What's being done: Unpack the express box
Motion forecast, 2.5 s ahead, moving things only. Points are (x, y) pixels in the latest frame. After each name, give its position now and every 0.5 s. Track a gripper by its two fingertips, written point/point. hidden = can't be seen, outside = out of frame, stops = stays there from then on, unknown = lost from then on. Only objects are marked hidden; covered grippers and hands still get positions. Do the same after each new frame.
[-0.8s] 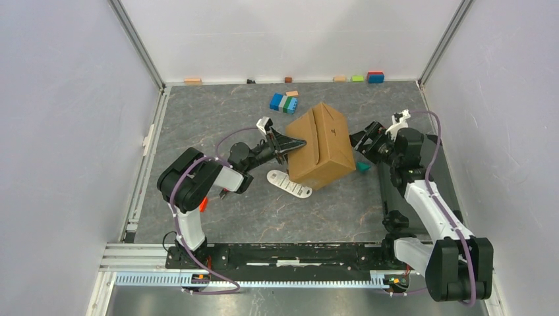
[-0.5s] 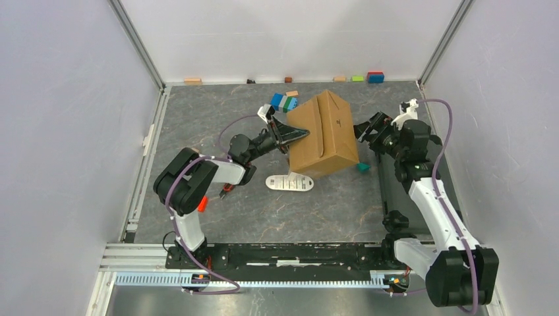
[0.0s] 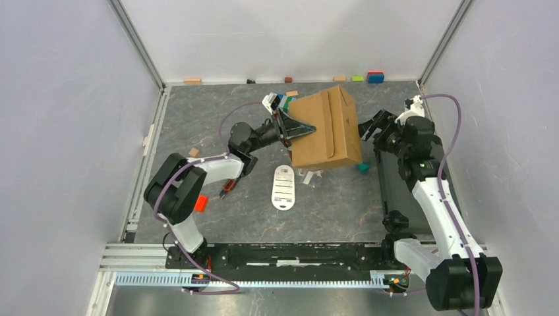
brown cardboard box: (324, 128) (280, 115) (245, 127) (250, 127) stops
robot's left gripper: (318, 133)/(317, 130) (289, 118)/(289, 118) (257, 123)/(257, 123) (251, 119)/(260, 120) (248, 117)/(272, 121) (252, 133)/(274, 138)
robot's right gripper: (356, 126)/(372, 134) (348, 128)/(370, 132) (334, 134)/(357, 134) (335, 135)/(357, 135) (334, 133)/(356, 132) (333, 129)/(356, 127)

